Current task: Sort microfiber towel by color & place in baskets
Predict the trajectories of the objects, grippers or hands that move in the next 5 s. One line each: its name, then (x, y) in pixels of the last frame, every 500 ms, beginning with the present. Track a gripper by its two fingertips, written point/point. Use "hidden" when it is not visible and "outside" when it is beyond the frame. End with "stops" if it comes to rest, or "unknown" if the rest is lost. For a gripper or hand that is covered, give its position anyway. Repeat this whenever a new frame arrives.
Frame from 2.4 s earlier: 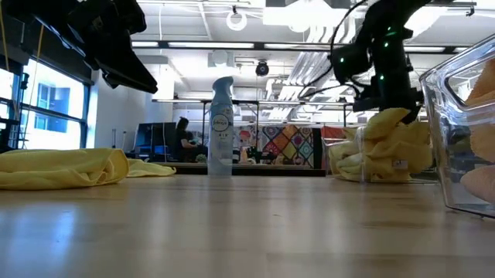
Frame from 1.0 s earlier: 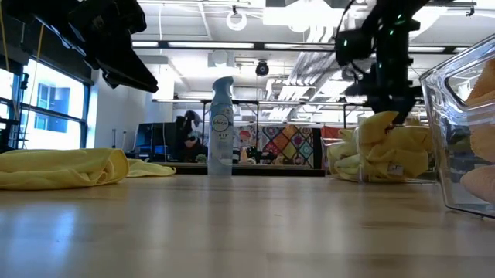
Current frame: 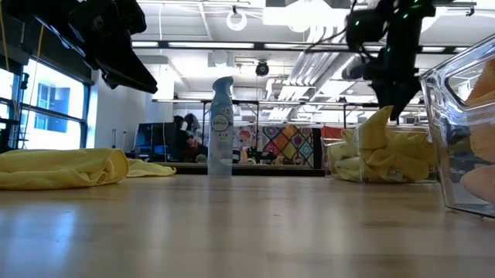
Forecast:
yellow microfiber towel: (59, 169) (59, 169) (59, 169) (59, 169) (61, 169) (63, 170) (87, 163) (199, 130) (265, 115) (278, 113) (330, 73)
robot's left gripper: (157, 91)/(156, 87) (157, 91)/(157, 87) (160, 87)/(160, 83) (155, 87)/(155, 82) (102, 126)/(107, 125) (79, 164)/(84, 167) (133, 154)/(133, 154) (244, 57)/(244, 57) (280, 40)/(280, 40) (269, 48)/(271, 45) (234, 64)/(236, 59)
robot's right gripper: (384, 120)/(391, 121) (358, 96)/(360, 98) (334, 86)/(334, 86) (340, 113)/(340, 113) (333, 109)/(333, 109) (336, 114)/(336, 114) (333, 111)/(333, 111) (308, 54)/(309, 62) (252, 59)/(260, 69) (260, 82)/(261, 83) (313, 35)/(314, 35)

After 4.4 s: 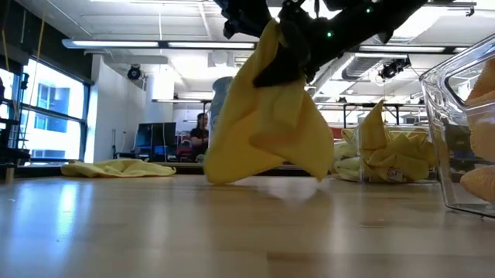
yellow microfiber towel: (268, 124) (318, 71) (379, 79) (369, 115) (360, 137) (360, 133) (358, 129) (357, 140) (353, 141) stops
robot's left gripper: (277, 43)/(279, 40) (241, 62)/(243, 58) (201, 80)/(203, 75) (193, 76)/(195, 72) (179, 50)/(181, 44) (176, 53)/(177, 47) (176, 53)/(178, 47) (176, 54)/(177, 48) (174, 57)/(176, 51) stops
robot's right gripper: (255, 84)/(255, 84) (300, 43)/(300, 43) (358, 54)/(358, 54) (352, 112)/(352, 112) (353, 161)/(353, 161) (347, 141)/(356, 143) (361, 106)/(373, 111) (362, 149)/(364, 149) (354, 155)/(356, 155) (360, 120)/(370, 122) (340, 118)/(341, 118)

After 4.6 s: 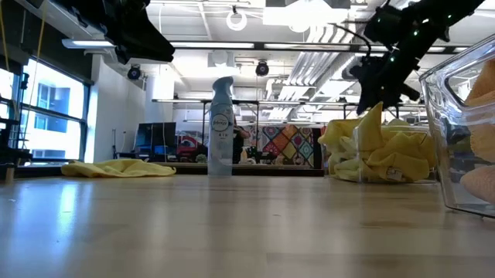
robot's right gripper: (358, 113)/(367, 116) (341, 128)/(342, 128) (351, 157)/(352, 157) (358, 123)/(358, 123) (372, 105)/(372, 105) (373, 119)/(373, 119) (368, 146)/(368, 146) (364, 136)/(364, 136) (381, 113)/(381, 113) (384, 151)/(384, 151) (376, 95)/(376, 95)

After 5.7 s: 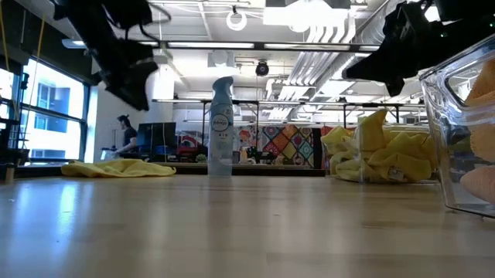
yellow microfiber towel: (118, 168) (118, 168) (119, 169) (130, 169) (167, 162) (220, 138) (245, 120) (253, 105) (277, 107) (315, 89) (351, 86)
robot's left gripper: (141, 109)/(147, 109) (120, 153)/(128, 154) (123, 171)/(131, 172) (136, 179)/(136, 179) (180, 131)/(180, 131) (225, 75)/(225, 75) (262, 56)/(262, 56) (275, 35)/(275, 35) (275, 35)/(276, 34) (254, 37)/(257, 31) (191, 68)/(194, 63)
robot's right gripper: (346, 73)/(346, 73) (347, 79)/(347, 79) (347, 81)/(347, 81) (347, 82)/(347, 82) (347, 82)/(347, 82) (336, 73)/(336, 77) (277, 53)/(279, 61) (257, 74)/(260, 76) (269, 75)/(269, 75) (309, 57)/(309, 57) (368, 21)/(368, 21)

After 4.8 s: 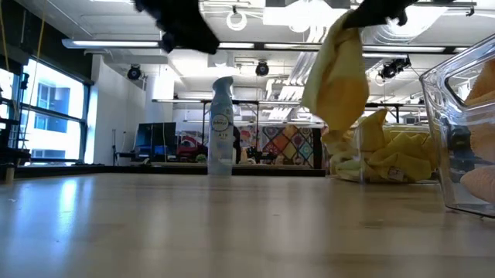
yellow microfiber towel: (352, 141) (352, 141) (352, 143) (353, 148) (353, 148) (353, 147) (353, 147) (357, 152) stops
yellow microfiber towel: (337, 79) (371, 96) (359, 122) (359, 136) (357, 137) (357, 132) (357, 131) (361, 141) (361, 137) stops
robot's left gripper: (216, 53)/(219, 48) (174, 79)/(177, 75) (173, 80)/(176, 77) (170, 85)/(173, 82) stops
robot's right gripper: (343, 26)/(343, 26) (371, 45)/(371, 45) (361, 102)/(361, 102) (366, 156)/(366, 156) (365, 159)/(366, 159) (359, 121)/(369, 122) (339, 117)/(349, 118) (348, 162)/(358, 161) (352, 128)/(363, 128) (382, 130)/(394, 131) (374, 154)/(385, 155)

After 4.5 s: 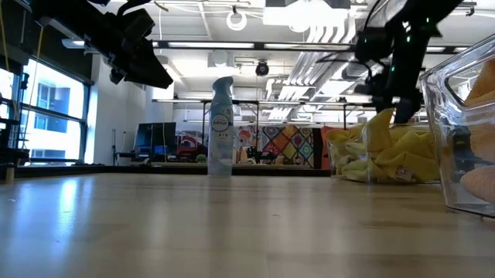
yellow microfiber towel: (397, 142) (394, 142) (392, 143) (391, 143) (390, 144) (389, 147) stops
robot's left gripper: (168, 86)/(172, 83) (168, 86)/(172, 83) (168, 86)/(172, 83) (169, 86)/(172, 82) (169, 86)/(172, 82) (169, 86)/(172, 82) (169, 86)/(172, 82) (169, 86)/(172, 82) (169, 86)/(172, 82) (170, 97)/(174, 94) (182, 97)/(184, 95)
robot's right gripper: (382, 130)/(394, 131) (374, 154)/(385, 155) (371, 102)/(382, 105) (381, 92)/(390, 98) (380, 115)/(391, 116) (364, 130)/(375, 129) (364, 159)/(374, 157) (363, 133)/(373, 133) (378, 104)/(389, 106) (372, 97)/(374, 105) (371, 95)/(371, 102)

